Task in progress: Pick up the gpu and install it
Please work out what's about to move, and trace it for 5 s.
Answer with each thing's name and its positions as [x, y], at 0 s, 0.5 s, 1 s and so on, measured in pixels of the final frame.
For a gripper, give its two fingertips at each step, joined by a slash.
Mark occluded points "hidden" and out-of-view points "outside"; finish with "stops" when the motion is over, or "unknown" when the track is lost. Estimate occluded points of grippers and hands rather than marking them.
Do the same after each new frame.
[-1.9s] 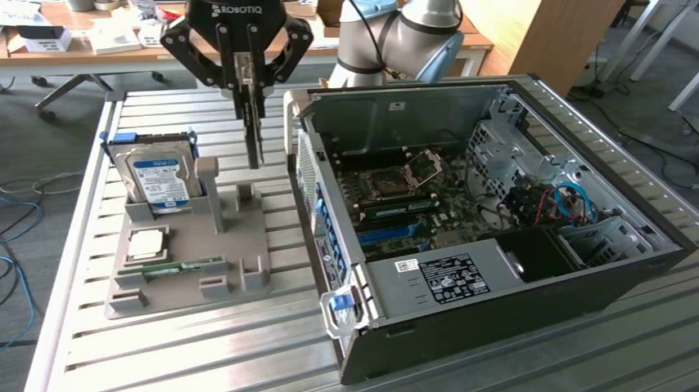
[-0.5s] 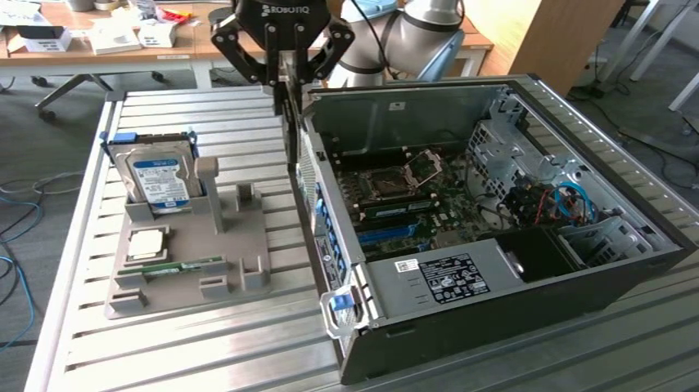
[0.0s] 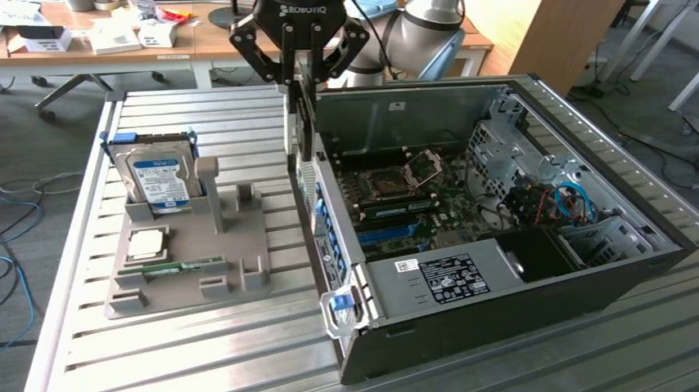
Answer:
green graphics card with black fan: [306, 109] [322, 107] [338, 106] [353, 105] [365, 103] [378, 101] [392, 99] [405, 97] [417, 95] [431, 93] [444, 91]
gripper: [308, 109]/[294, 110] [323, 107]/[309, 108] [338, 105]/[325, 106] [354, 104]/[340, 105] [367, 102]/[354, 103] [380, 101]/[367, 101] [394, 99]/[381, 100] [407, 98]/[395, 98] [421, 96]/[409, 97] [435, 95]/[423, 96] [449, 93]/[437, 94]

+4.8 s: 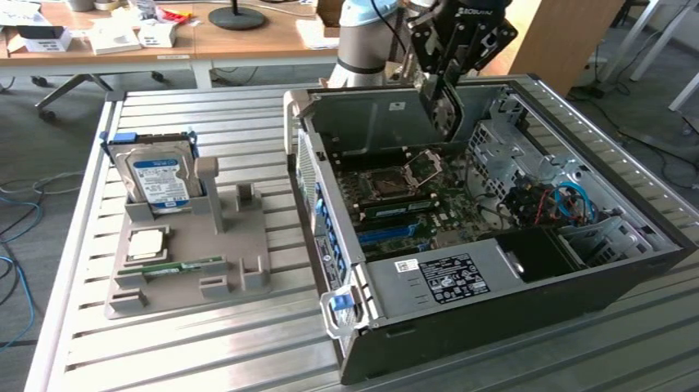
green graphics card with black fan: [439, 91] [450, 90] [461, 88] [473, 87] [482, 86] [489, 85] [496, 84] [500, 83] [504, 83] stops
gripper: [443, 94]/[432, 95] [457, 93]/[445, 93] [469, 91]/[458, 92] [480, 90]/[469, 91] [489, 89]/[478, 90] [497, 89]/[486, 89] [501, 88]/[491, 89] [504, 88]/[494, 89] [511, 88]/[501, 88] stops

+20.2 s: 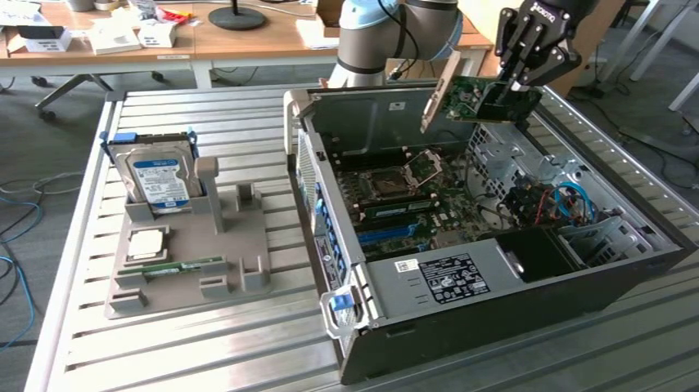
green graphics card with black fan: [486, 98] [488, 99] [488, 99] [487, 99] [486, 99] [485, 99] [484, 100] [483, 100] [479, 101] [474, 101] [469, 102]
gripper: [497, 94]/[504, 101] [498, 94]/[505, 101] [498, 94]/[505, 101] [497, 94]/[503, 101] [496, 94]/[502, 101] [495, 94]/[501, 102] [494, 95]/[500, 102] [494, 95]/[500, 102] [489, 95]/[496, 102] [482, 96]/[489, 103] [478, 97]/[484, 105]

